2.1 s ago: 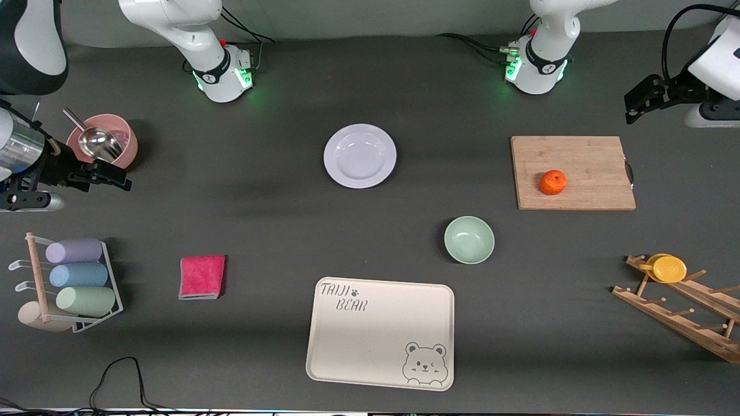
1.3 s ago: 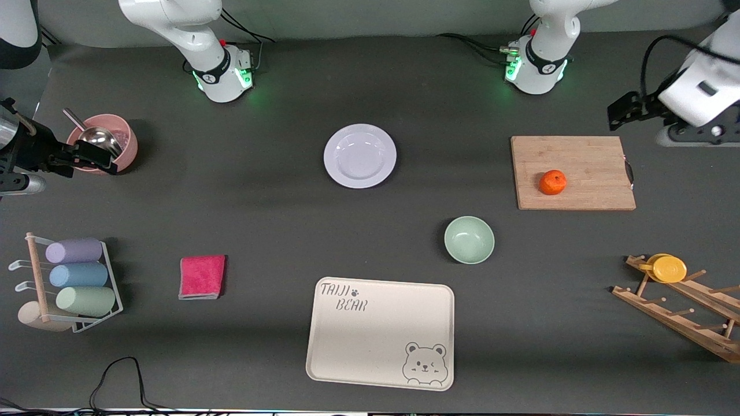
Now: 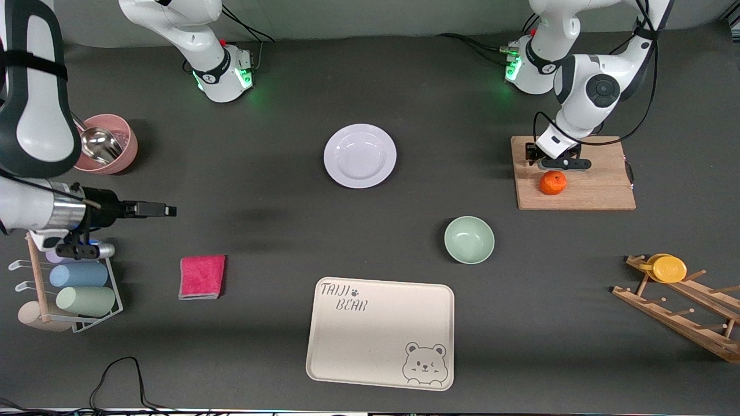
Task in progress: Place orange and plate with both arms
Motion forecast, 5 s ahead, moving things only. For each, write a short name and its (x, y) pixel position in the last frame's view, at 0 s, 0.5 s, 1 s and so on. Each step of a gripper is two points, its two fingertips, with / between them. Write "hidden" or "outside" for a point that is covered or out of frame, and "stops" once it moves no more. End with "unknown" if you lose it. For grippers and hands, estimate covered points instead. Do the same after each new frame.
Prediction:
robot's left gripper: (530, 163)/(547, 163) (538, 164)/(538, 164) (541, 161)/(546, 161) (577, 161)/(610, 163) (552, 164)/(582, 167) (552, 171)/(557, 172) (554, 171)/(555, 171) (561, 170)/(585, 172) (555, 187)/(589, 191) (539, 191)/(569, 195) (544, 193)/(562, 195)
robot's right gripper: (147, 211)/(174, 211) (187, 227)/(206, 231) (218, 222)/(230, 231) (264, 208)/(271, 213) (292, 183)/(295, 179) (301, 172)/(303, 166) (302, 169)/(305, 163) (301, 170)/(304, 164) (301, 170)/(304, 165) (301, 174)/(303, 170) (304, 176)/(304, 173)

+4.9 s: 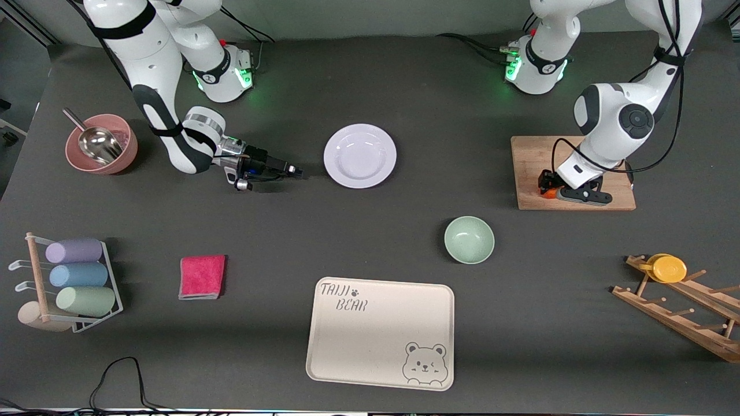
orange: (553, 187) (554, 184) (556, 181) (528, 173) (448, 156) (365, 137) (357, 146) stops
robot's left gripper: (542, 192)/(563, 195) (544, 193)/(562, 195) (549, 188)/(567, 190) (529, 181)/(547, 181) (445, 159)/(463, 157) (367, 143)/(385, 139) (349, 148)/(365, 144) (348, 152)/(374, 144) (418, 164)/(456, 155) (572, 185)/(617, 181) (618, 160)/(665, 159)

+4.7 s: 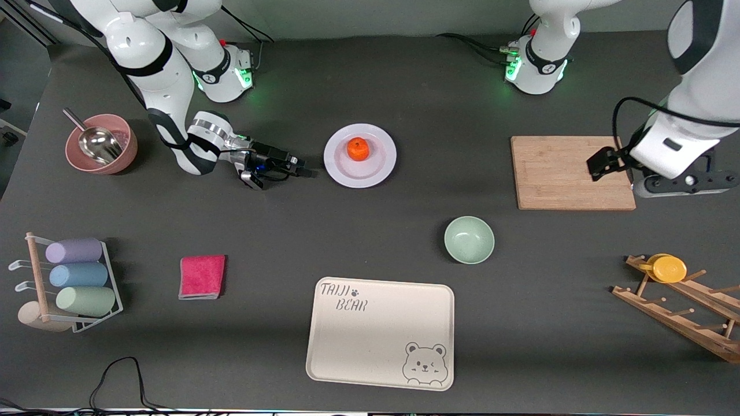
orange: (358, 149) (358, 149) (358, 149) (358, 149) (358, 149) (360, 150) (362, 152) (365, 153) (370, 178) (374, 211) (363, 237)
pale lavender plate: (360, 156) (360, 156) (360, 156) (360, 156) (360, 156) (360, 156) (361, 156) (362, 156) (366, 174) (369, 198) (358, 221)
robot's left gripper: (595, 177)/(642, 173) (622, 159)/(670, 159) (632, 162)/(680, 161) (630, 163)/(678, 162) (615, 162)/(662, 163) (610, 164)/(655, 165) (619, 165)/(665, 164) (617, 167)/(662, 164) (621, 168)/(666, 163) stops
robot's right gripper: (311, 174)/(306, 165) (311, 175)/(307, 167) (318, 178)/(318, 173) (322, 177)/(322, 172) (326, 175)/(327, 170) (333, 170)/(335, 163) (335, 170)/(336, 167) (335, 169)/(335, 168) (336, 188)/(336, 188) (337, 213)/(337, 213) (319, 239)/(319, 239)

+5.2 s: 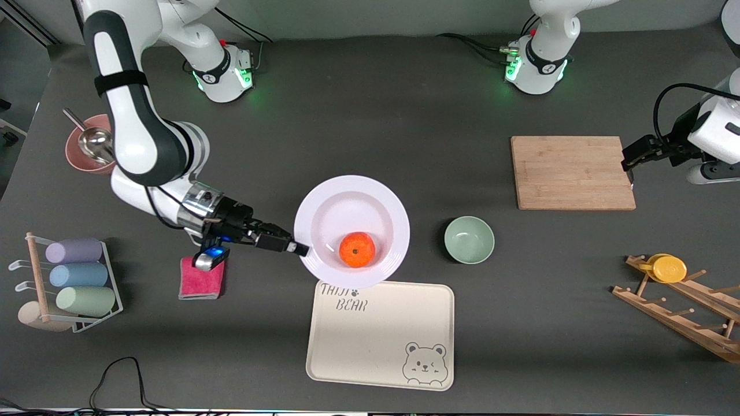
orange: (357, 250) (365, 301) (373, 329) (380, 341) (385, 334) stops
pale lavender plate: (351, 232) (365, 284) (372, 314) (373, 330) (379, 324) stops
robot's left gripper: (626, 167)/(670, 163) (623, 167)/(668, 163) (623, 168)/(668, 163) (603, 179)/(647, 175) (602, 181)/(645, 176) (604, 183)/(647, 178) (607, 191)/(648, 182) (602, 190)/(644, 182) (615, 178)/(659, 174) (616, 179)/(660, 174) (625, 180)/(670, 174)
robot's right gripper: (309, 252)/(309, 253) (323, 298)/(323, 298) (328, 339)/(329, 339) (336, 342)/(336, 342) (346, 334)/(346, 334) (344, 333)/(344, 333) (341, 333)/(344, 334) (335, 332)/(341, 335) (302, 336)/(315, 341) (252, 313)/(277, 314) (178, 274)/(211, 271)

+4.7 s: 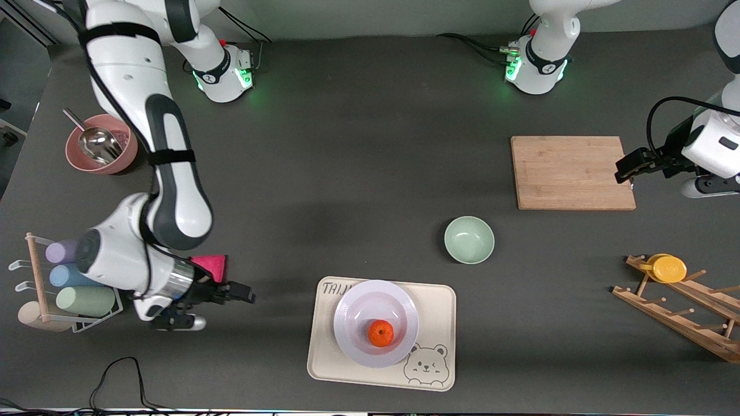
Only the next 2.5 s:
robot's left gripper: (619, 179)/(663, 174) (625, 180)/(670, 175) (625, 181)/(669, 176) (638, 158)/(686, 153) (666, 145)/(714, 139) (676, 142)/(726, 136)
robot's right gripper: (226, 301)/(254, 300) (162, 259)/(198, 256) (116, 226)/(153, 224) (98, 212)/(138, 210) (98, 192)/(137, 191) (90, 170)/(130, 168)

